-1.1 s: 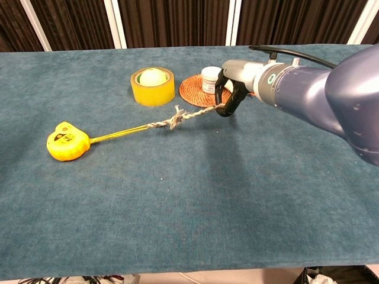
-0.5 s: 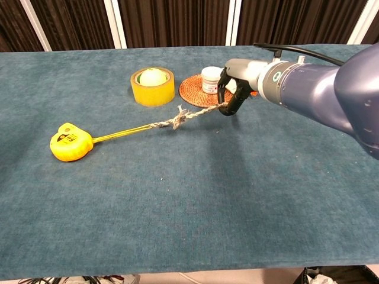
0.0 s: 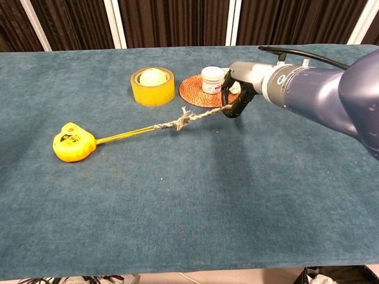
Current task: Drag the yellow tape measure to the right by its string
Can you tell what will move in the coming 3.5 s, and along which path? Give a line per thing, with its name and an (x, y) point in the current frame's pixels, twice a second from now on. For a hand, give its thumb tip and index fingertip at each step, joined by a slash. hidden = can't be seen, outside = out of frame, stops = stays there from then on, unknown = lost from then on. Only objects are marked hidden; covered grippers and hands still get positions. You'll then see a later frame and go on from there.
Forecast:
yellow tape measure with string: (74, 143) (112, 143) (211, 138) (296, 133) (330, 131) stops
black robot hand: (225, 106)/(227, 111) (257, 89)/(259, 95) (324, 62)/(327, 69) outside outside (351, 47)/(360, 86) outside outside

